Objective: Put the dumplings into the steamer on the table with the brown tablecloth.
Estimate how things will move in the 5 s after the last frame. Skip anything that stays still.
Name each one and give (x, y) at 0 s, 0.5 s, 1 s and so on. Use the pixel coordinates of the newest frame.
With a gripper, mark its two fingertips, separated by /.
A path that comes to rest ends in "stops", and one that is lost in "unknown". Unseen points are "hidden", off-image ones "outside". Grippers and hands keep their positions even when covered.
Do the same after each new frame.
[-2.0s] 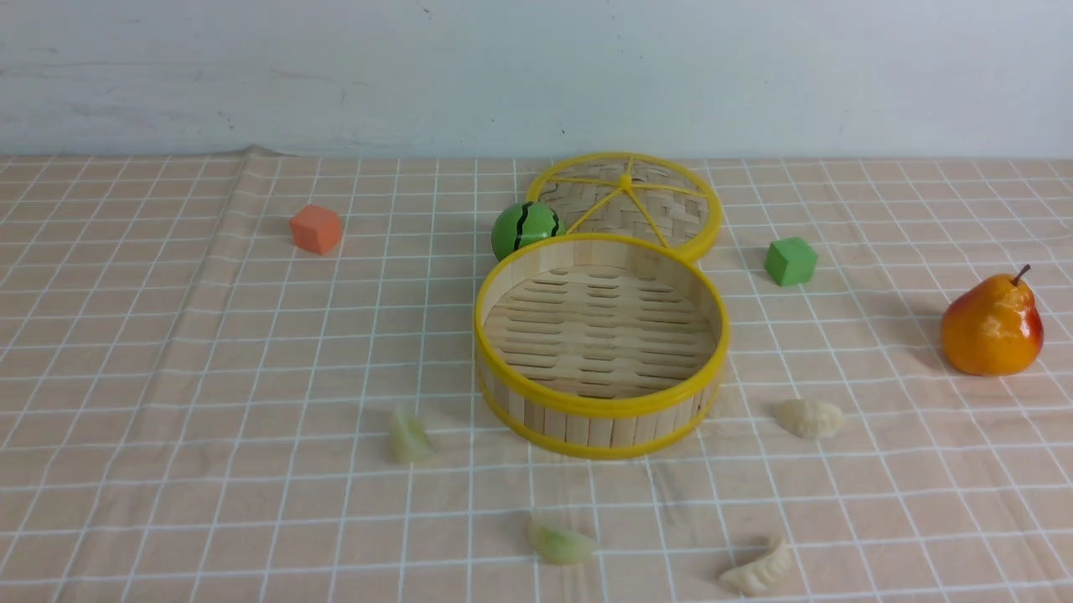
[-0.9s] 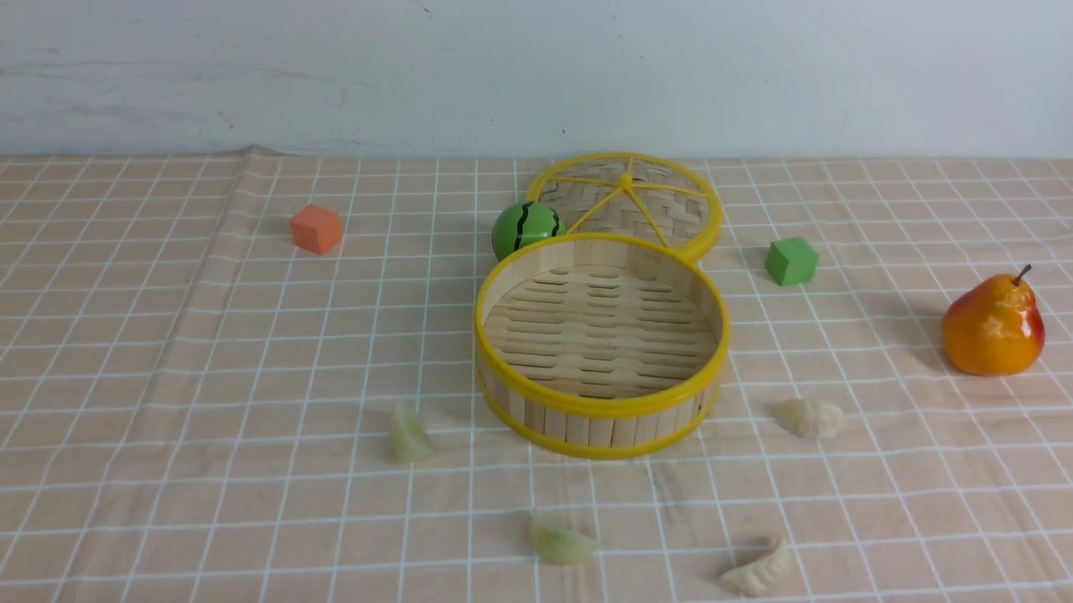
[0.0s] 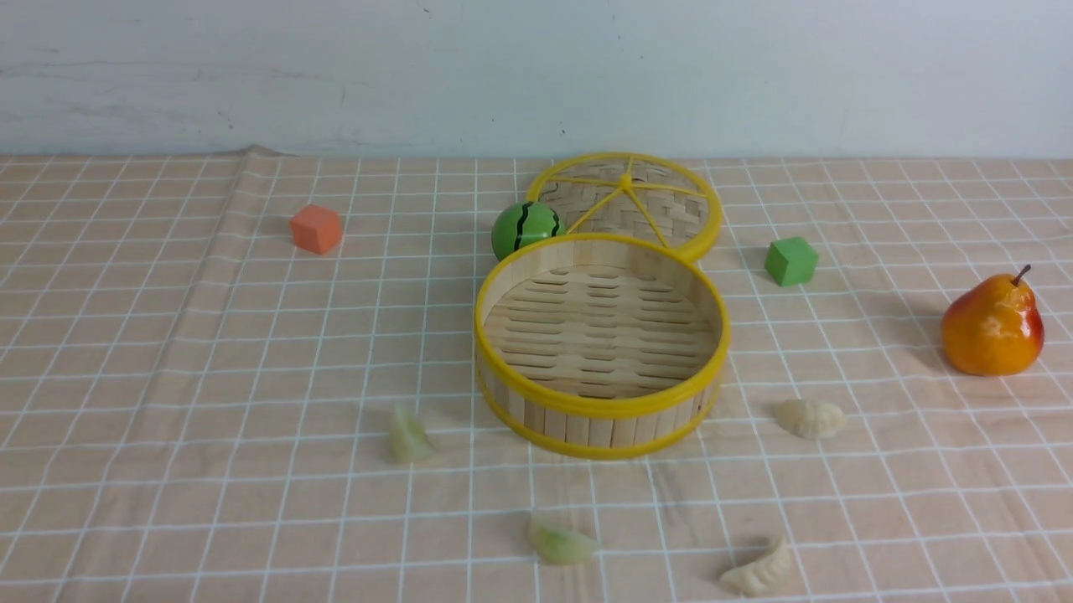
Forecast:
pale green dumpling: (409, 435) (409, 435) (409, 435) (409, 435) (409, 435) (409, 435) hidden hidden (620, 315) stops
robot's left gripper: outside outside/(64, 582) (43, 440)/(43, 440) (188, 493)/(188, 493) (355, 454)/(415, 452) (389, 461)/(445, 451) (440, 331)/(476, 331) (606, 305)/(638, 306) (585, 324)/(644, 330) (586, 249)/(668, 276) (541, 513)/(552, 587)
robot's right gripper: outside outside outside (903, 587)/(903, 586) (946, 599)/(947, 597) (949, 587)/(951, 584) (943, 578)/(946, 573) outside/(1052, 601) outside outside outside

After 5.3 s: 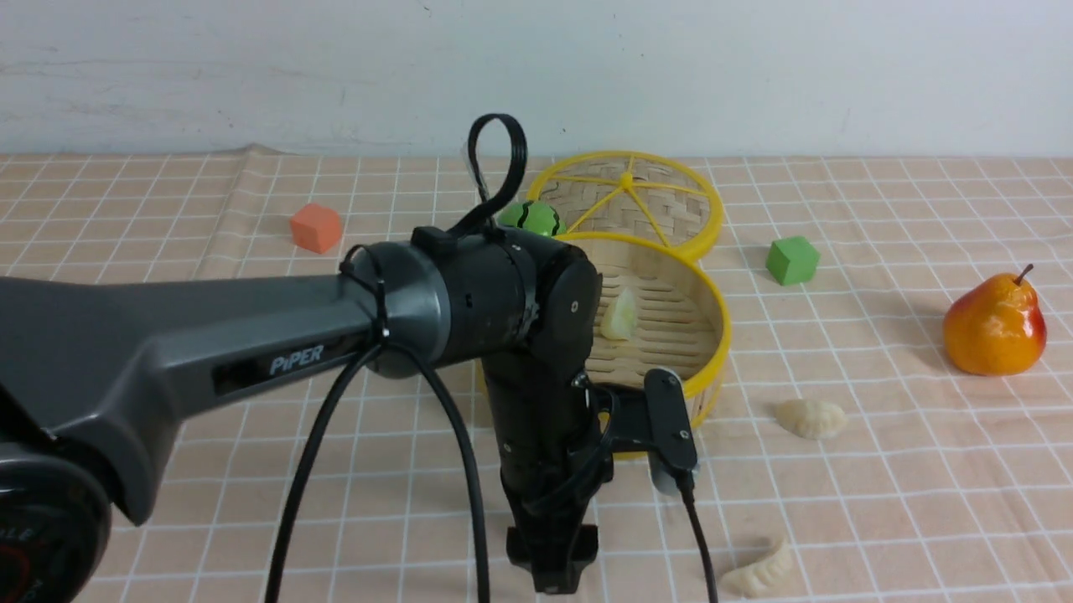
pale green dumpling: hidden (552, 501) (553, 291) (542, 299) (530, 307) (521, 313) stops
white dumpling: (759, 569) (759, 569) (759, 569) (759, 569) (759, 569) (761, 569) (761, 540) (687, 388) (598, 360) (572, 359) (568, 358)
robot's left gripper: (563, 528)/(564, 592) (557, 498)/(568, 520) (558, 273)/(581, 279) (516, 307)/(544, 310) (452, 138)/(509, 138) outside outside outside outside (103, 268)/(103, 268) (171, 317)/(171, 317)
robot's right gripper: outside outside outside (1057, 531)/outside (825, 516)/(894, 499) (720, 555)/(802, 562) (749, 564)/(789, 564) (670, 381)/(706, 374) (573, 374)/(603, 367) (611, 316)/(675, 281) (847, 417)/(893, 376)

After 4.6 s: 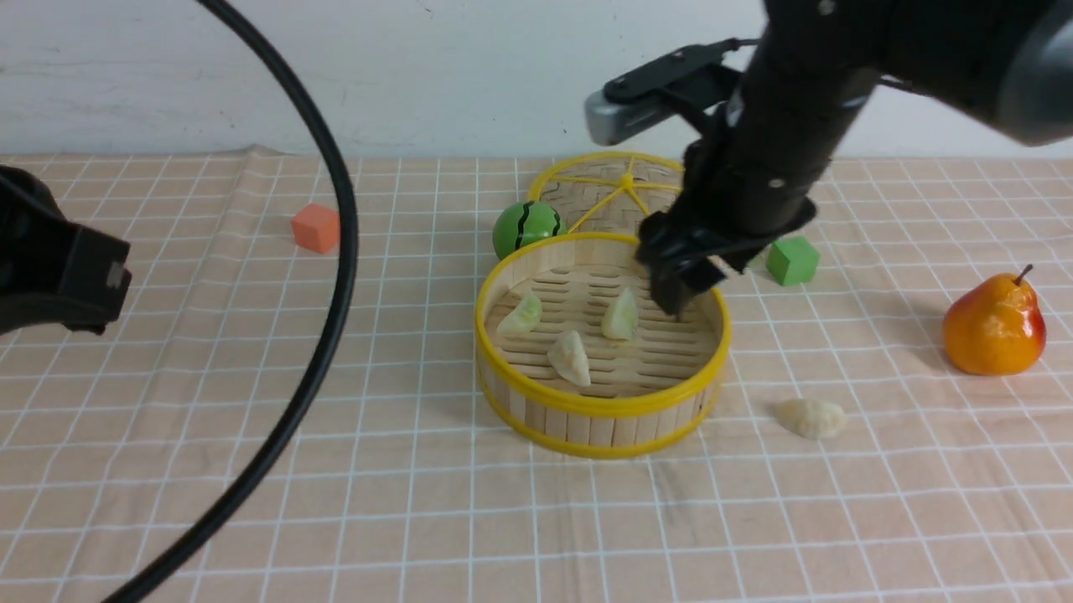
white dumpling: (810, 417) hidden hidden (654, 312) (636, 360) (629, 369) stops
robot's left gripper: (104, 290)/(104, 290) (182, 321)/(182, 321) (179, 337)/(179, 337) (174, 349)/(174, 349) (140, 353)/(140, 353) outside outside outside stops
robot's right gripper: (660, 301)/(723, 262) (828, 425)/(868, 382) (795, 439)/(814, 413) (680, 294)/(703, 279) (608, 373)/(635, 358) (648, 234)/(688, 217) (846, 207)/(846, 207) (1061, 273)/(1062, 273) (1056, 303)/(1057, 301) outside outside

